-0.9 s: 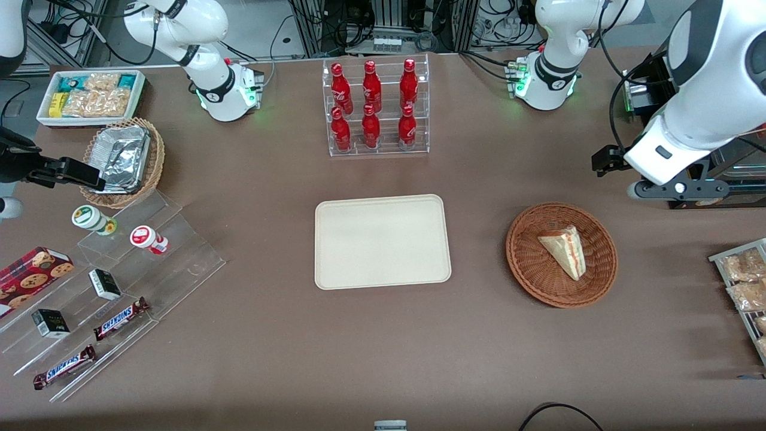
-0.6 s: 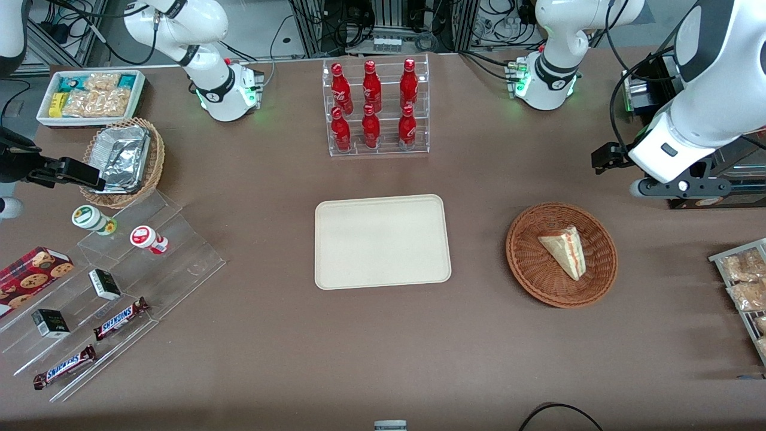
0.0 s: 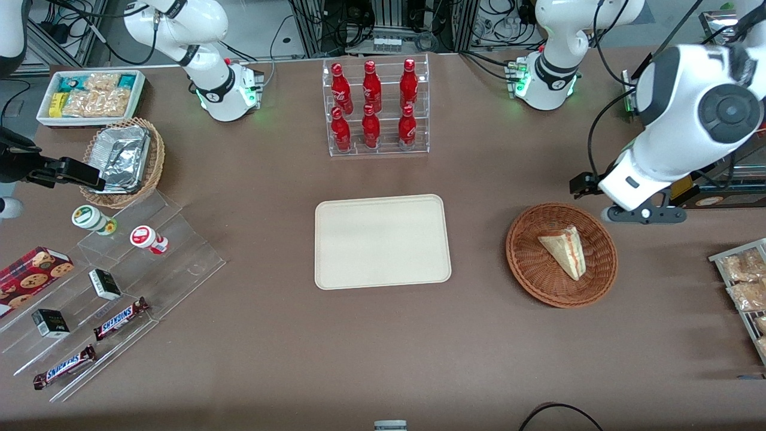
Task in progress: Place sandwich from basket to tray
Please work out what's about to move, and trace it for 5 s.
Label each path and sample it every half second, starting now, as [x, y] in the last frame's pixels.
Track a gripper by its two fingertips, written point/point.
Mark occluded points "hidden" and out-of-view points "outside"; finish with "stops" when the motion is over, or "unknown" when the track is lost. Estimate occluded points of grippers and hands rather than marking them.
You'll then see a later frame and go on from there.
triangular sandwich: [565, 250] [565, 250] [565, 250] [565, 250] [565, 250] [565, 250] [567, 250] [546, 249] [493, 245] [436, 241] [388, 236]
gripper: [577, 196]/[619, 197] [561, 217]/[599, 218] [557, 232]/[591, 224] [564, 239]/[591, 221] [560, 247]/[585, 229] [555, 249]/[578, 231] [563, 243]/[572, 236] [557, 238]/[562, 235] [492, 229]/[498, 228] [427, 223]/[433, 222] [382, 219]/[387, 218]

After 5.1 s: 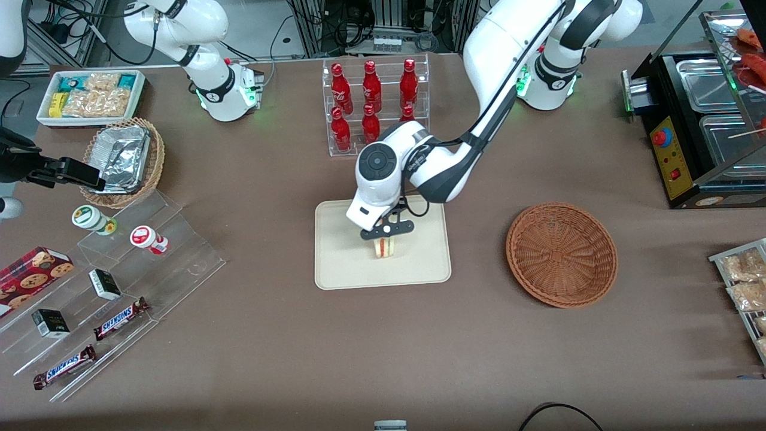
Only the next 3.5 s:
gripper: [380, 218]/[385, 217] [378, 223]/[383, 222] [380, 229]/[385, 227] [370, 232]/[390, 225] [370, 232]/[403, 222] [422, 236]/[460, 230] [511, 233]/[551, 234] [583, 202]/[627, 209]

